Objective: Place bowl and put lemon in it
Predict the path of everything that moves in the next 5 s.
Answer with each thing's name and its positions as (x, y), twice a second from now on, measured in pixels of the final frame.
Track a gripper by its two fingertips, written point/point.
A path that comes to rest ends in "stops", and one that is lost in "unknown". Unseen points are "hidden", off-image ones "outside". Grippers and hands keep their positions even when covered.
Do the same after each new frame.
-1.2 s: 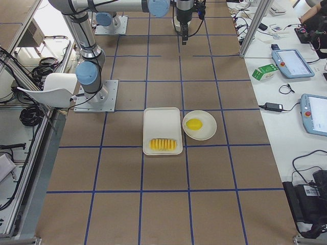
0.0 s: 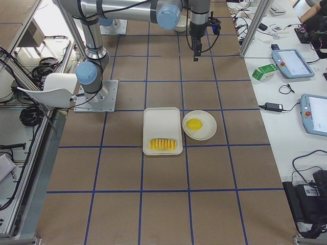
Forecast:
white bowl: (181, 23) (181, 23) (181, 23) (181, 23) (181, 23) (181, 23) (182, 27) (182, 34) (181, 41) (180, 50) (180, 50)
yellow lemon: (194, 124) (194, 124) (194, 124) (194, 125) (194, 125) (193, 116) (189, 99) (184, 77) (181, 59) (179, 42) (180, 42)
right gripper: (196, 61)/(196, 57) (207, 98)/(205, 95) (209, 124)/(208, 120) (204, 128)/(203, 122) (200, 131)/(199, 124) (198, 120)/(197, 114) (194, 103)/(194, 98) (189, 82)/(189, 76) (185, 63)/(185, 58) (182, 47)/(182, 42) (183, 46)/(183, 42)
left gripper: outside outside outside outside (181, 23)/(182, 20) (182, 22)/(183, 20) (183, 25)/(183, 23) (183, 32)/(183, 30) (182, 36)/(183, 33) (181, 39)/(182, 36) outside

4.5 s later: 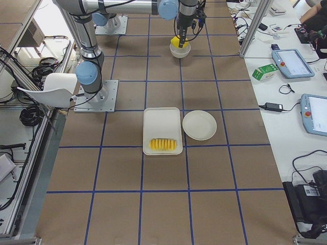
yellow lemon: (179, 42) (180, 42) (181, 43) (182, 43) (181, 46) (180, 48) (179, 51) stops
right gripper: (181, 46)/(182, 41) (183, 46)/(183, 42) (184, 46)/(184, 42) (185, 46)/(185, 42) (184, 49)/(184, 44) (183, 51)/(183, 47) (183, 52)/(183, 48) (184, 47)/(184, 43) (179, 41)/(179, 38) (173, 37)/(173, 34) (170, 35)/(170, 32)

